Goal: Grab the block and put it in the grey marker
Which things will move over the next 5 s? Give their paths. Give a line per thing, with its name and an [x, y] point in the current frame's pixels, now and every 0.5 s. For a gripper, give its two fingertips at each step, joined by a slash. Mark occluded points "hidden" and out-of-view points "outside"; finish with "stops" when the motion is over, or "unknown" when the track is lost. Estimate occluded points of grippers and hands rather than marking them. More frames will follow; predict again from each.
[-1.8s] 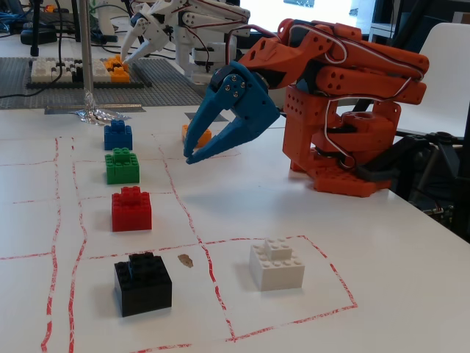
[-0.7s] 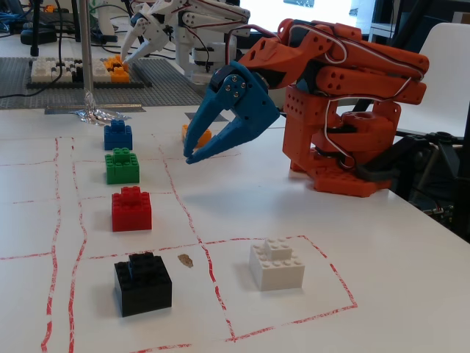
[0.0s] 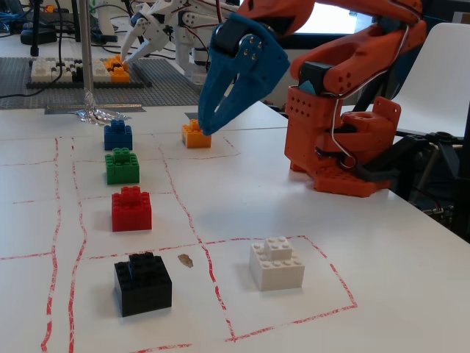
black block: [143, 285] [143, 285] [143, 285] [143, 285] [143, 285] [143, 284] [142, 283] [142, 275] [154, 227] [159, 119] [175, 49]
gripper: [216, 136]/[216, 136] [229, 131]/[229, 131] [215, 177]/[215, 177] [188, 233]/[181, 233] [188, 243]/[124, 243] [175, 259]/[111, 262] [166, 276]/[112, 279] [167, 277]/[126, 280] [171, 239]/[129, 237] [172, 114]/[145, 105] [189, 67]/[179, 59]

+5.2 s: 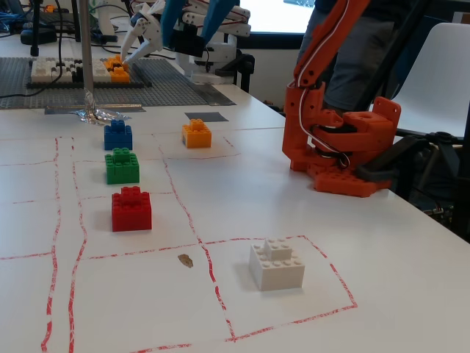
black block: [187, 40] [205, 67] [201, 86] [204, 99] [204, 107] stops
gripper: [200, 61]/[194, 53] [215, 75]/[213, 69] [218, 103]/[217, 97] [218, 115]/[215, 110] [219, 113]/[214, 101] [228, 66]/[224, 55] [232, 63]/[232, 63] [196, 96]/[196, 95] [187, 133]/[187, 133] [198, 166]/[198, 166] [197, 165]/[197, 165]

